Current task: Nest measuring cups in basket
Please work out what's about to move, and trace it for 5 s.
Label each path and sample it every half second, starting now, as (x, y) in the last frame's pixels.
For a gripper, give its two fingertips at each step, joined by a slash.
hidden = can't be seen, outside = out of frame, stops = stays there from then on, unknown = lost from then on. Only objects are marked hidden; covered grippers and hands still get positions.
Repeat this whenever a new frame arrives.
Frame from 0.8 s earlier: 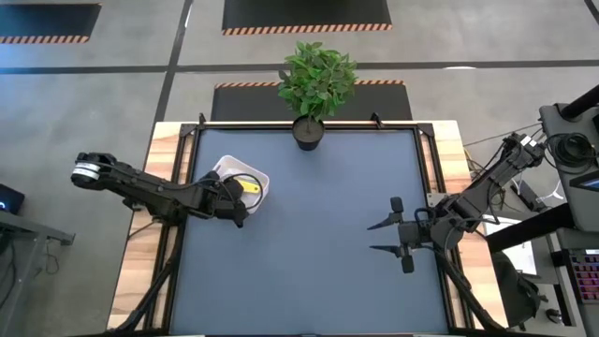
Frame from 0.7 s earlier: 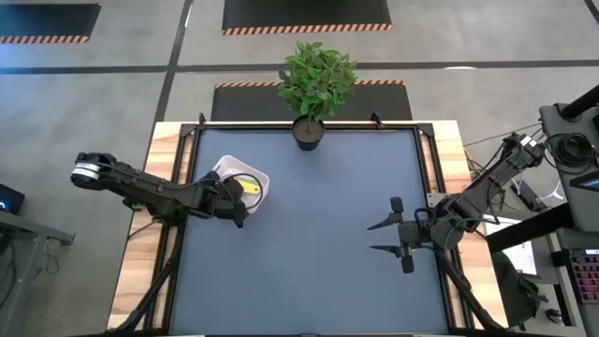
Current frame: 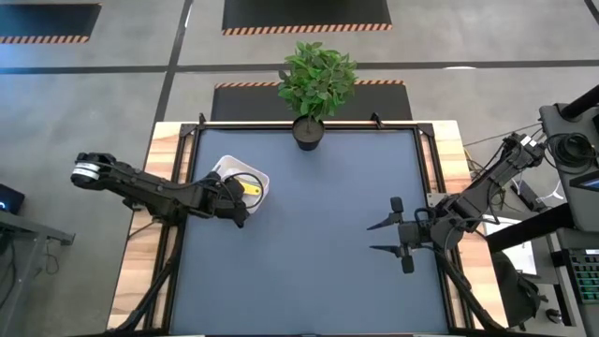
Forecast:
robot's left gripper: (236, 189)/(241, 196) (234, 188)/(242, 198) (233, 186)/(242, 198) (241, 180)/(247, 194) (273, 200)/(273, 206) (263, 201)/(263, 201) (256, 193)/(256, 193) (253, 190)/(253, 190) (249, 192)/(249, 192) (251, 192)/(251, 192) (254, 195)/(254, 195)
robot's right gripper: (369, 246)/(367, 231) (369, 246)/(367, 231) (369, 246)/(367, 231) (369, 246)/(367, 231) (370, 245)/(367, 230) (379, 231)/(377, 216) (386, 213)/(386, 199) (393, 206)/(393, 191) (381, 208)/(382, 195) (379, 203)/(381, 191) (380, 198)/(382, 187)

